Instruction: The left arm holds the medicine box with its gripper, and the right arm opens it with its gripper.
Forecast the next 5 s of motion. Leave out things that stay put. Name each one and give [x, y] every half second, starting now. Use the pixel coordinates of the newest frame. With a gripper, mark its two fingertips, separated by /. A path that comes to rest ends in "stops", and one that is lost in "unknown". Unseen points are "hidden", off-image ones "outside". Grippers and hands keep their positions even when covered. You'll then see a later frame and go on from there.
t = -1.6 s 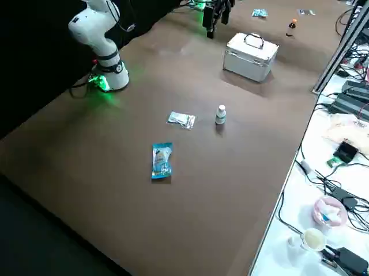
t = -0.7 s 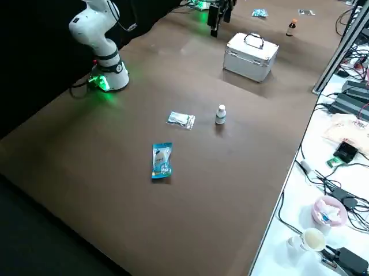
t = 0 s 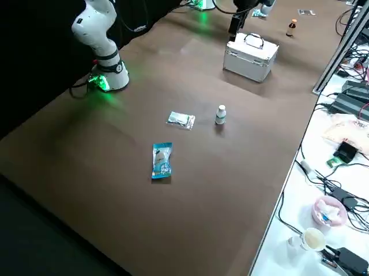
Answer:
left gripper: [232, 41]/[241, 28] [240, 39]/[249, 28] [245, 39]/[254, 29] [245, 40]/[254, 31] [245, 40]/[253, 33] [246, 39]/[252, 34] [247, 39]/[252, 35] stops
right gripper: outside outside [266, 33]/[253, 27] [269, 40]/[255, 34] [268, 42]/[255, 36] [267, 43]/[254, 38] stops

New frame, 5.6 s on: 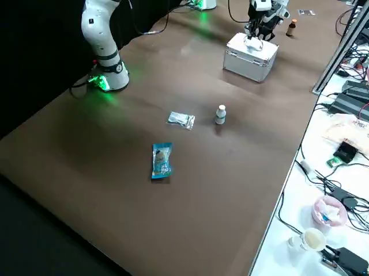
left gripper: [249, 39]/[251, 37] [249, 39]/[251, 37] [248, 39]/[250, 37] [246, 40]/[248, 38] [242, 43]/[245, 42] [240, 49]/[243, 46] [238, 59]/[243, 51] [237, 64]/[244, 53] [233, 69]/[241, 57] [229, 75]/[238, 62] [225, 81]/[235, 68]
right gripper: [266, 44]/[255, 39] [266, 44]/[255, 39] [266, 44]/[255, 39] [266, 44]/[255, 39] [266, 44]/[255, 39] [266, 44]/[255, 39] [266, 44]/[255, 39] [266, 44]/[255, 39] [268, 43]/[255, 38] [273, 36]/[260, 30] [282, 22]/[269, 15]

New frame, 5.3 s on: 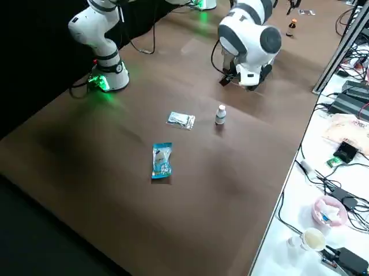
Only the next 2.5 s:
left gripper: [223, 85]/[234, 71] [216, 68]/[229, 54] [210, 51]/[224, 36] [204, 35]/[219, 20] [199, 35]/[215, 21] [195, 36]/[210, 22]

